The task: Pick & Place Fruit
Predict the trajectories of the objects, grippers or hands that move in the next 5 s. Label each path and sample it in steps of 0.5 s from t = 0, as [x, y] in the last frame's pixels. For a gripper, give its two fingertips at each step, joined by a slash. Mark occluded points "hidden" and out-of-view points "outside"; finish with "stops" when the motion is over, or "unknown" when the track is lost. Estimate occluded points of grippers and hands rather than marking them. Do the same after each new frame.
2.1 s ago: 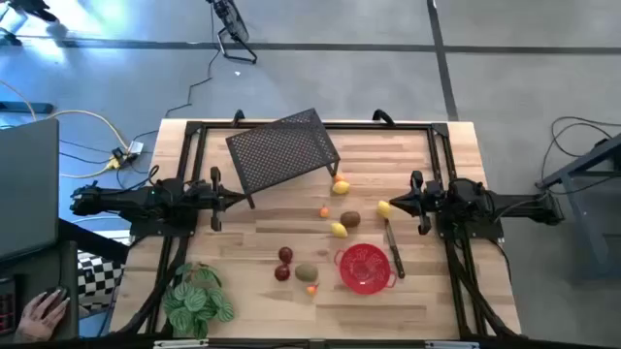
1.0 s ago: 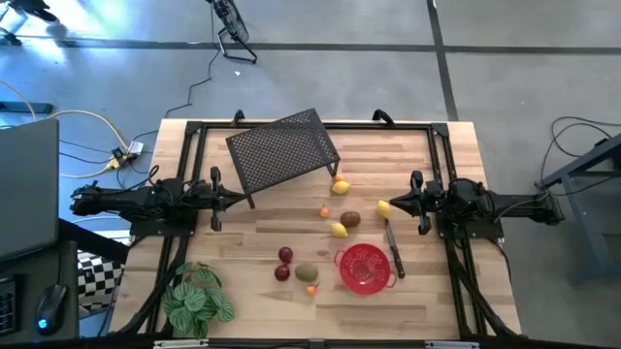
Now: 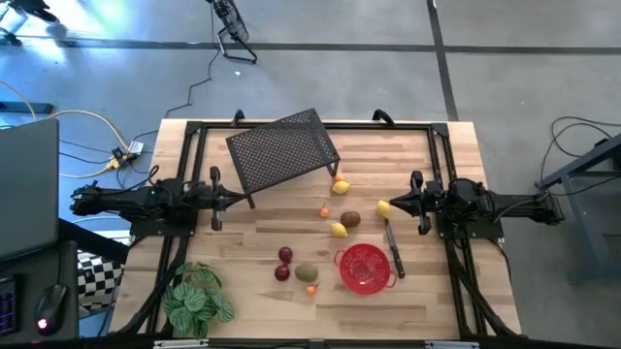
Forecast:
robot's right gripper: [389, 202]/[389, 202] [389, 202]/[389, 202] [389, 202]/[389, 202] [389, 202]/[389, 202] [389, 202]/[389, 202] [389, 202]/[389, 202] [391, 199]/[391, 199] [389, 188]/[389, 188] [385, 178]/[385, 178] [380, 173]/[380, 173] [384, 184]/[384, 184]

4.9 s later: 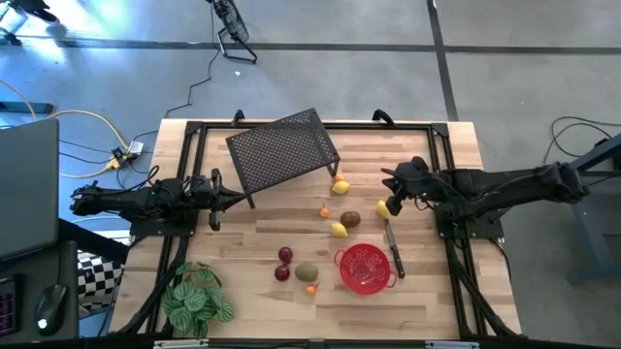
robot's right gripper: [383, 182]/[383, 182] [388, 190]/[388, 190] [387, 195]/[387, 195] [390, 204]/[392, 202] [386, 205]/[396, 197] [380, 223]/[384, 217] [375, 233]/[377, 225] [377, 241]/[379, 232] [376, 251]/[377, 242] [374, 250]/[376, 241] [375, 255]/[376, 246]

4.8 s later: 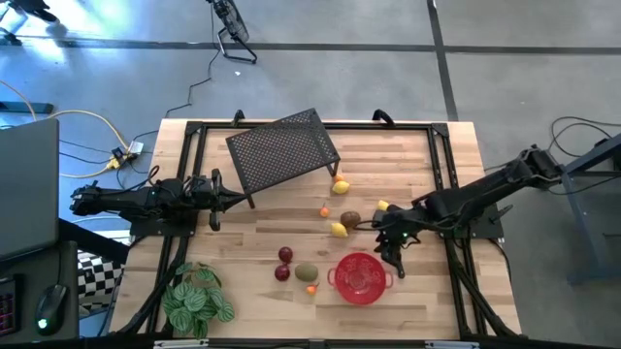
red colander: [360, 278] [360, 278] [360, 278] [361, 278] [369, 283] [371, 283] [360, 245] [347, 202] [333, 177] [318, 151] [311, 136]
robot's right gripper: [374, 252]/[376, 243] [375, 258]/[376, 249] [374, 265]/[375, 256] [373, 268]/[375, 259] [374, 265]/[374, 262] [373, 262]/[373, 262] [363, 235]/[363, 235] [357, 177]/[357, 176] [331, 146]/[331, 146] [314, 121]/[314, 120] [317, 118]/[317, 117]

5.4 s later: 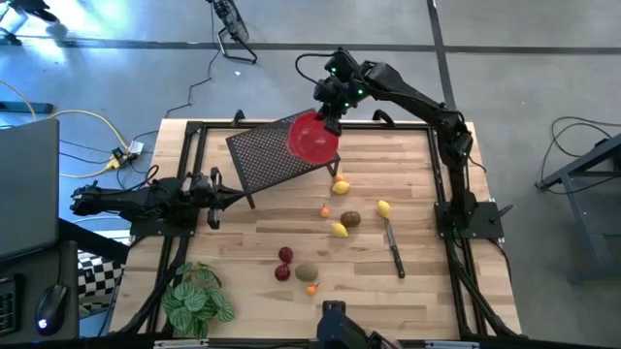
red colander: [313, 138] [321, 143] [334, 152] [341, 155] [329, 142] [328, 140] [329, 142] [327, 149] [322, 154] [316, 154] [314, 154]
robot's left gripper: [245, 193]/[245, 193] [248, 185]/[248, 185] [266, 181]/[266, 181] [279, 176]/[279, 176] [280, 166]/[280, 166] [301, 163]/[301, 163] [311, 160]/[310, 170] [310, 161]/[310, 170] [309, 167]/[308, 177] [310, 171]/[309, 180] [310, 174]/[309, 178]
robot's right gripper: [317, 118]/[317, 118] [324, 127]/[324, 127] [330, 133]/[330, 133] [335, 150]/[335, 150] [331, 123]/[331, 123] [333, 123]/[333, 123] [334, 126]/[334, 126] [331, 132]/[331, 131] [326, 139]/[326, 139] [319, 135]/[319, 135] [318, 134]/[318, 134]

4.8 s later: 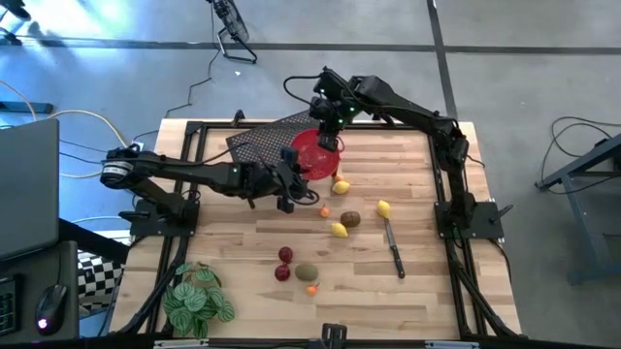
red colander: [314, 154] [313, 154] [310, 152] [304, 148] [299, 142] [297, 124] [306, 132] [305, 131] stops
robot's left gripper: [310, 171]/[309, 179] [310, 176]/[309, 178] [309, 176]/[309, 176] [306, 175]/[306, 175] [303, 164]/[303, 164] [304, 146]/[304, 146] [311, 152]/[311, 152] [311, 151]/[311, 151] [308, 147]/[308, 147] stops
robot's right gripper: [318, 134]/[318, 134] [317, 133]/[317, 133] [314, 133]/[315, 131] [316, 131]/[317, 121] [351, 113]/[352, 104] [364, 107]/[365, 103] [367, 102]/[367, 98] stops

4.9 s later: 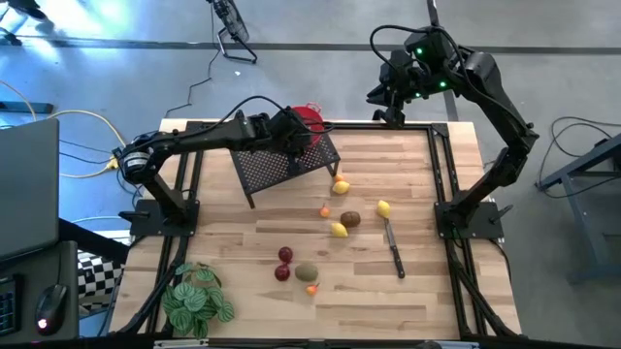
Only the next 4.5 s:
robot's left gripper: [308, 146]/[308, 148] [308, 143]/[309, 151] [306, 133]/[308, 141] [287, 120]/[290, 130] [268, 141]/[268, 141] [260, 147]/[260, 148] [255, 150]/[255, 150] [254, 156]/[254, 156] [255, 153]/[255, 154] [254, 146]/[255, 147]
robot's right gripper: [367, 102]/[367, 99] [367, 102]/[367, 99] [367, 102]/[367, 99] [369, 113]/[370, 110] [382, 131]/[383, 128] [406, 143]/[407, 140] [398, 182]/[400, 180] [398, 191]/[400, 190] [398, 190]/[400, 188] [385, 193]/[387, 191]

